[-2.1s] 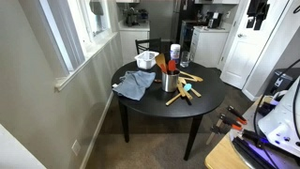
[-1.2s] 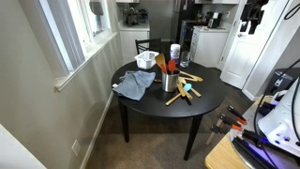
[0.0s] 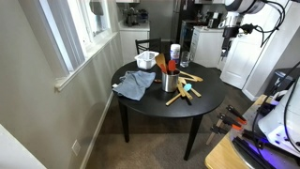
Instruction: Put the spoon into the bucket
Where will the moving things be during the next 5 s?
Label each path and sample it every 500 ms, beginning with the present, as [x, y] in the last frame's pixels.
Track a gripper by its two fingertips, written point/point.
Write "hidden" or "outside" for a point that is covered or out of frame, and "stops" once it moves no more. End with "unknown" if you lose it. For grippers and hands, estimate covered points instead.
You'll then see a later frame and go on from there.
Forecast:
gripper: [225, 57]/[223, 57] [217, 65]/[214, 66] [210, 64]/[207, 66] [209, 65]/[207, 68] [205, 69]/[200, 71] [203, 77]/[195, 78] [200, 77]/[193, 80] [195, 75]/[191, 79] [190, 73]/[187, 79] [182, 70]/[181, 76] [181, 73]/[182, 78]

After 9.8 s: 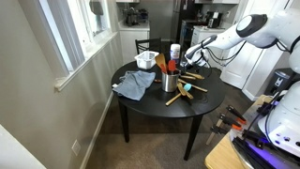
gripper: [179, 76]/[179, 77] [176, 69]/[176, 69] [177, 68]/[176, 70] [181, 73]/[180, 77] [182, 74]/[181, 79] [181, 76]/[180, 80] [180, 76]/[179, 79] [182, 75]/[181, 79] [181, 76]/[181, 78] [181, 76]/[180, 77] [180, 75]/[180, 76]

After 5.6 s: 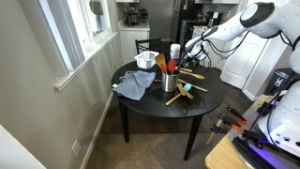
light wooden spoon: [177, 68] [172, 61] [171, 58] [170, 51] [169, 44] [167, 44] [163, 47] [160, 51] [161, 54] [163, 58] [162, 59]
gripper: [178, 68]/[178, 69] [175, 61]/[175, 62] [171, 58]/[171, 60] [171, 50]/[170, 52] [172, 44]/[171, 46] [171, 41]/[170, 42] [166, 45]/[166, 47] [163, 51]/[163, 53] [164, 56]/[164, 57] [165, 59]/[165, 61] [165, 60]/[165, 62]

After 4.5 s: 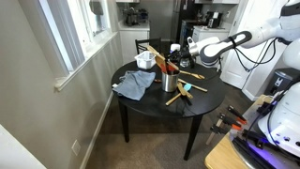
light wooden spoon: [163, 58] [162, 59] [162, 59] [162, 59] [160, 69] stops
gripper: [165, 59]/[165, 61] [165, 60]/[165, 62] [164, 61]/[164, 63] [164, 60]/[164, 62] [165, 59]/[165, 64] [167, 58]/[166, 65] [169, 60]/[169, 68] [168, 57]/[169, 66] [165, 57]/[168, 67] [164, 59]/[167, 69] [159, 64]/[164, 73]

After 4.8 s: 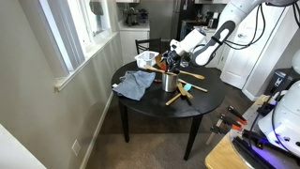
light wooden spoon: [160, 70] [160, 70] [160, 70] [160, 70] [159, 70] [159, 70] [159, 70] [159, 70] [160, 65] [162, 61] [166, 58]
gripper: [161, 62]/[165, 72] [158, 65]/[162, 74] [158, 62]/[161, 71] [154, 64]/[157, 73] [154, 63]/[156, 71] [150, 65]/[153, 72] [150, 66]/[153, 73] [149, 68]/[151, 72] [151, 66]/[151, 67] [153, 61]/[153, 63] [155, 58]/[155, 59]

